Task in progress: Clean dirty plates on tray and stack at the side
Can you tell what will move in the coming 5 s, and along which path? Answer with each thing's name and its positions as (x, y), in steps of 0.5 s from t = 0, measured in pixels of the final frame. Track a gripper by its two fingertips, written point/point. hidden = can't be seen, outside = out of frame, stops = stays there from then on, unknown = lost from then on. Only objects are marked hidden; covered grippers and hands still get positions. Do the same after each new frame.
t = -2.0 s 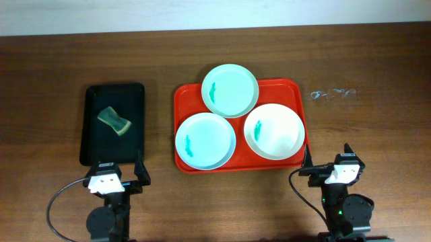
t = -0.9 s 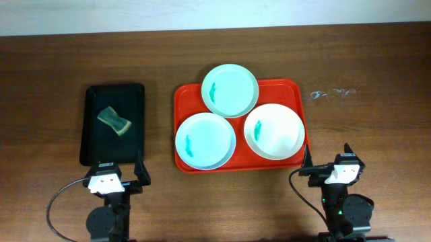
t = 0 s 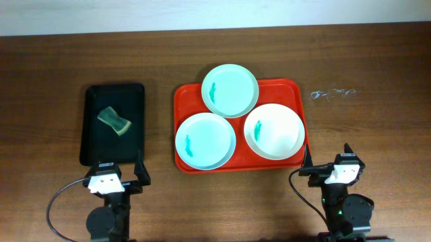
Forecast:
green and yellow sponge: (114, 120) (114, 120) (114, 120) (114, 120) (115, 121) (115, 122) (115, 122) (114, 119) (110, 112) (128, 124) (198, 142)
robot's left gripper: (101, 156)/(137, 151) (119, 146)/(152, 172) (90, 109)/(123, 93) (99, 117)/(120, 96) (109, 114)/(109, 114) (117, 123)/(118, 122) (124, 133)/(125, 131) (104, 129)/(122, 114) (110, 113)/(110, 113) (124, 130)/(124, 130) (208, 136)/(208, 136)

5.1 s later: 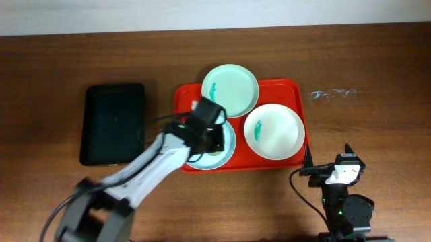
green and yellow sponge: (211, 145) (209, 145) (209, 145) (209, 145) (209, 145) (209, 145) (209, 145) (212, 145) (213, 146) (202, 142) (193, 136)
robot's left gripper: (214, 140)/(214, 140) (174, 125)/(206, 116) (120, 145)/(153, 129) (126, 146)/(158, 130) (126, 147)/(159, 130) (128, 146)/(160, 130) (166, 138)/(175, 135) (198, 144)/(212, 143) (213, 143)/(216, 143) (206, 146)/(206, 146) (200, 119)/(200, 119)
robot's right gripper: (309, 146)/(345, 145) (309, 146)/(345, 145) (277, 164)/(300, 144) (302, 140)/(331, 137) (234, 142)/(247, 142) (231, 142)/(240, 141) (230, 142)/(232, 142) (237, 146)/(238, 146) stops

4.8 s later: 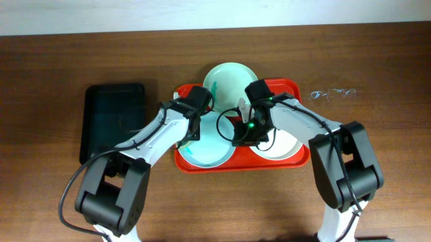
green and yellow sponge: (187, 135) (203, 138) (201, 142) (198, 145) (197, 149) (194, 150) (200, 138) (198, 141) hidden (116, 122) (117, 122)
light blue plate: (206, 139) (208, 140) (208, 139) (208, 139) (208, 138) (208, 138) (208, 138) (208, 138) (213, 138) (237, 85) (257, 85)
robot's left gripper: (178, 134)/(178, 134) (202, 137)/(202, 137) (197, 128)/(197, 128) (191, 147)/(199, 147) (193, 149)/(201, 149) (204, 152)/(204, 152) (189, 123)/(189, 123) (195, 139)/(195, 139) (153, 111)/(153, 111) (111, 118)/(111, 118) (112, 118)/(112, 118)
robot's right gripper: (234, 145)/(238, 145) (236, 145)/(239, 145) (235, 145)/(238, 144) (236, 144)/(239, 144) (236, 144)/(239, 144) (236, 144)/(239, 144) (236, 145)/(239, 144) (236, 144)/(239, 144) (242, 133)/(242, 133) (247, 72)/(247, 72) (254, 99)/(254, 99)

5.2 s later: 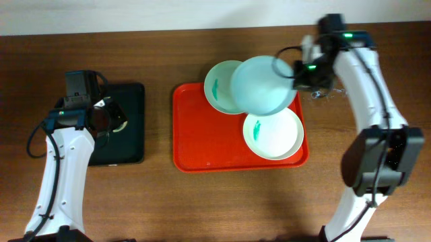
green and yellow sponge: (118, 122) (119, 122) (119, 122) (123, 121) (153, 116) (195, 125) (194, 127) (195, 121) (159, 112) (116, 112) (137, 110)
light blue plate: (263, 85) (341, 96) stops
light green plate: (232, 87) (232, 87) (232, 87) (226, 93) (209, 122) (207, 124) (204, 125) (204, 125) (210, 112) (222, 94) (214, 111)
robot's left gripper: (113, 118)/(113, 118) (114, 117)/(114, 117) (114, 117)/(114, 117) (114, 117)/(114, 117) (147, 115)/(147, 115) (205, 123)/(205, 123) (177, 126)/(177, 126) (193, 124)/(193, 124) (151, 103)/(151, 103) (111, 109)/(111, 109) (134, 103)/(134, 103)
robot's right gripper: (295, 87)/(295, 87) (358, 107)/(366, 114) (271, 65)/(285, 63) (254, 86)/(255, 85) (233, 119)/(237, 119) (231, 119)/(236, 118) (230, 119)/(234, 118) (230, 119)/(233, 118) (239, 113)/(239, 112) (217, 67)/(217, 67) (243, 98)/(243, 98)

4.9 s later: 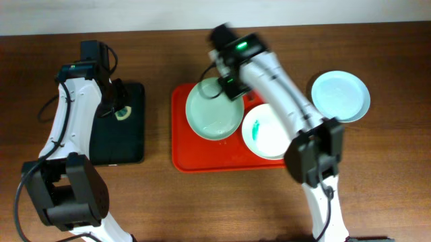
green and yellow sponge: (122, 111) (176, 109) (202, 126) (158, 109) (119, 113) (107, 114) (108, 114) (110, 113) (116, 111) (125, 110) (161, 122)
light green plate: (215, 109) (211, 117) (208, 117) (211, 116) (220, 85) (254, 87) (343, 93) (339, 95) stops
white plate: (272, 131) (272, 131) (272, 131) (272, 131) (272, 131) (272, 131) (272, 131) (272, 131) (266, 132) (258, 132) (236, 132)
robot's left gripper: (120, 107)/(120, 107) (177, 103)/(177, 103) (197, 127)/(197, 127) (148, 102)/(148, 102) (101, 111)/(101, 111) (103, 111)/(103, 111) (104, 111)/(104, 111) (104, 110)/(104, 110) (105, 110)/(105, 110) (123, 105)/(123, 105) (209, 120)/(209, 120)
robot's right gripper: (238, 93)/(238, 93) (236, 109)/(236, 109) (232, 111)/(232, 111) (239, 107)/(239, 107) (223, 64)/(223, 64) (291, 76)/(291, 76) (367, 101)/(370, 104) (302, 87)/(327, 87) (285, 136)/(302, 131) (279, 131)/(286, 130) (250, 125)/(250, 125)

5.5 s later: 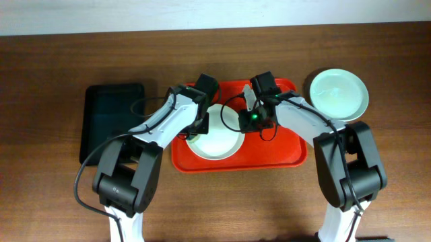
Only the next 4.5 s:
green and yellow sponge: (195, 133) (208, 135) (182, 120) (115, 125) (116, 129) stops
white plate: (215, 132) (215, 133) (213, 134) (215, 133) (222, 123) (239, 93) (245, 97) (312, 94) (338, 93) (338, 93)
robot's left gripper: (189, 131)/(189, 131) (209, 132)/(209, 132) (169, 116)/(169, 116) (114, 126)/(114, 126) (93, 117)/(115, 98) (88, 113)/(113, 91) stops
robot's right gripper: (242, 127)/(242, 127) (242, 127)/(242, 127) (241, 128)/(241, 128) (241, 126)/(242, 126) (250, 113)/(250, 113) (231, 83)/(231, 83) (271, 80)/(271, 80) (367, 99)/(368, 99) (354, 98)/(373, 120) (326, 139)/(359, 154)

